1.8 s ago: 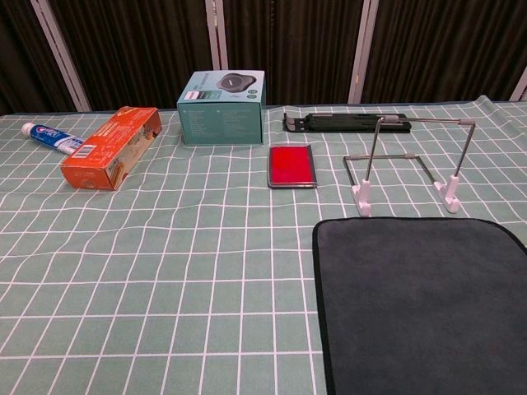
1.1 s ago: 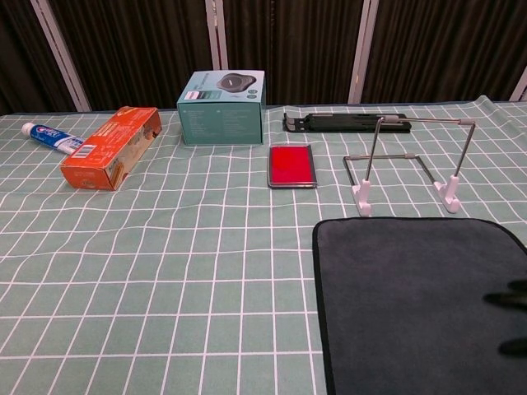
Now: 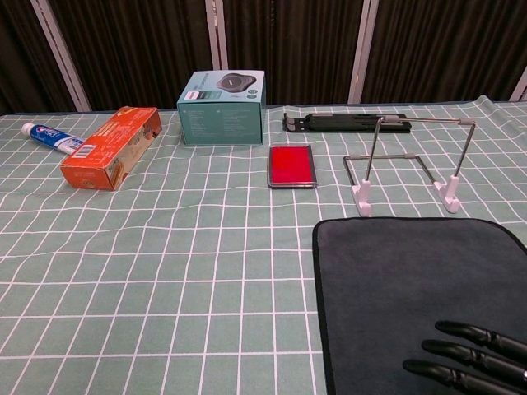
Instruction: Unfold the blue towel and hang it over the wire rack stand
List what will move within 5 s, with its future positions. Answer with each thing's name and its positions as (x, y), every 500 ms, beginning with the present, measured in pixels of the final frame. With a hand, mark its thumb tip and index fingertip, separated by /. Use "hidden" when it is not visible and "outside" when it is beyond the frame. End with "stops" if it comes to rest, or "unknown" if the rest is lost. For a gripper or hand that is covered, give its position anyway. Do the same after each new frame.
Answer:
blue and grey towel: (445, 313) (445, 313) (445, 313) (445, 313) (445, 313) (445, 313) (438, 301) (433, 282) (431, 272) (430, 266) (429, 263)
five-fingered robot hand: (494, 393)/(450, 393) (498, 393)/(468, 393) (496, 393)/(476, 393) (492, 393)/(478, 393) (489, 393)/(478, 393) (486, 393)/(477, 393) (458, 323)/(447, 317) (429, 255)/(419, 248) (421, 237)/(413, 230) (418, 227)/(410, 220) (415, 222)/(407, 217)

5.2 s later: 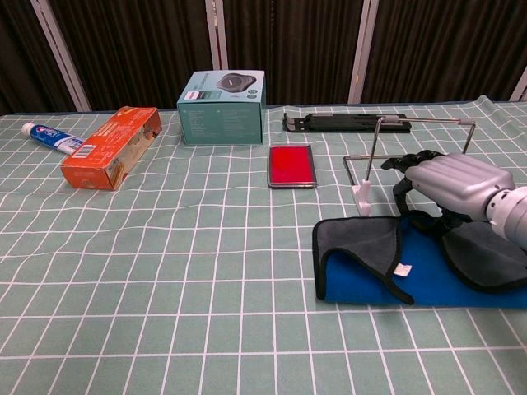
five-fingered robot hand: (413, 221)/(405, 216) (414, 228)/(394, 201) (428, 249)/(378, 180) (454, 278)/(399, 221) (382, 288)/(336, 242) (373, 271)/(346, 245) (402, 275)/(371, 251) (403, 289)/(369, 264) (389, 280)/(362, 262) (382, 269)/(365, 260) (372, 256)/(362, 254)

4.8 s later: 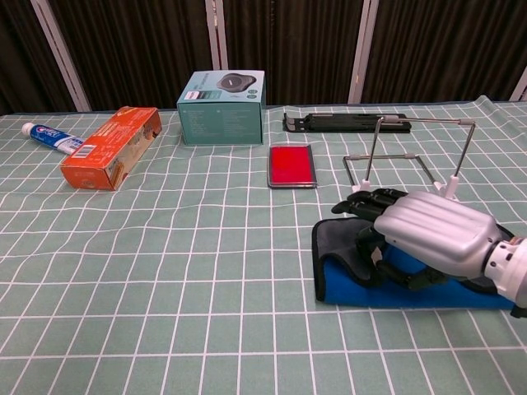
five-fingered robot hand: (378, 264)/(368, 261) (362, 244)/(354, 243) (348, 214)/(340, 219) (377, 236)/(344, 204) (418, 256)/(366, 194) (453, 269)/(420, 237) (480, 285)/(448, 262) (501, 290)/(468, 268) (494, 290)/(462, 270) (497, 290)/(472, 275) (500, 296)/(474, 276)

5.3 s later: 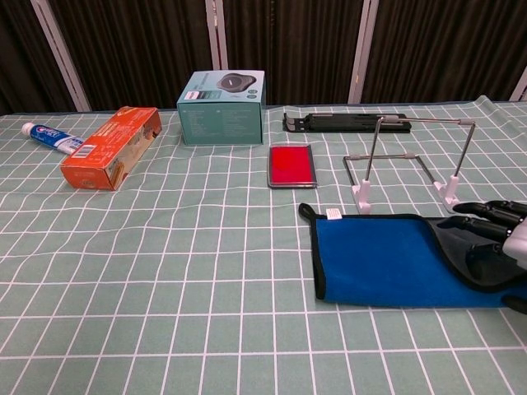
blue and grey towel: (427, 261) (427, 261) (427, 261) (427, 261) (427, 261) (428, 261) (432, 261) (438, 261) stops
five-fingered robot hand: (502, 300)/(476, 276) (508, 297)/(480, 274) (506, 296)/(478, 274) (504, 287)/(478, 271) (503, 281)/(482, 271) (510, 269)/(494, 260) (522, 253)/(513, 245) (525, 248)/(525, 227) (504, 246)/(482, 188) (442, 242)/(376, 166) (391, 250)/(325, 225)

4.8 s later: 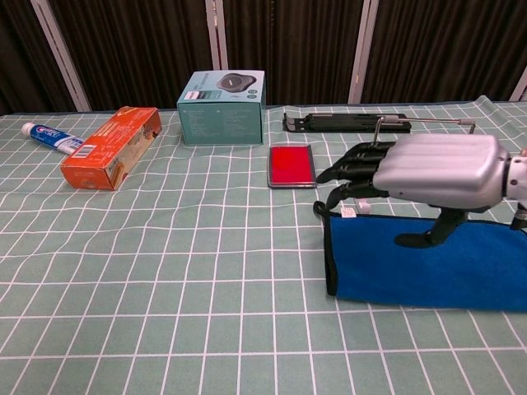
blue and grey towel: (438, 262) (438, 262) (438, 262) (438, 262) (438, 262) (438, 262) (439, 262) (444, 263) (443, 260) (431, 225) (429, 132)
five-fingered robot hand: (395, 240)/(327, 209) (385, 265)/(321, 248) (379, 281)/(315, 264) (379, 281)/(319, 266) (378, 281)/(319, 264) (379, 281)/(326, 266) (382, 279)/(334, 264) (379, 276)/(359, 265) (382, 264)/(363, 259) (406, 158)/(383, 136) (466, 46)/(450, 22)

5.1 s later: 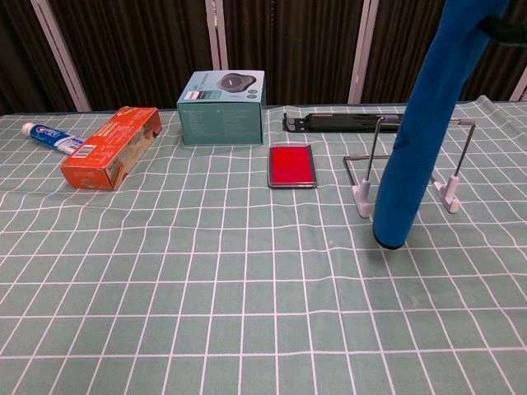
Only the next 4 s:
blue and grey towel: (429, 111) (479, 115) (431, 106) (419, 102) (418, 113) (418, 121) (419, 122) (416, 145) (414, 155)
five-fingered robot hand: (480, 24)/(465, 0) (512, 12)/(498, 0) (456, 36)/(447, 0) (431, 30)/(425, 2) (434, 44)/(428, 10) (427, 58)/(420, 26) (422, 62)/(416, 31) (411, 54)/(407, 9) (452, 28)/(453, 0)

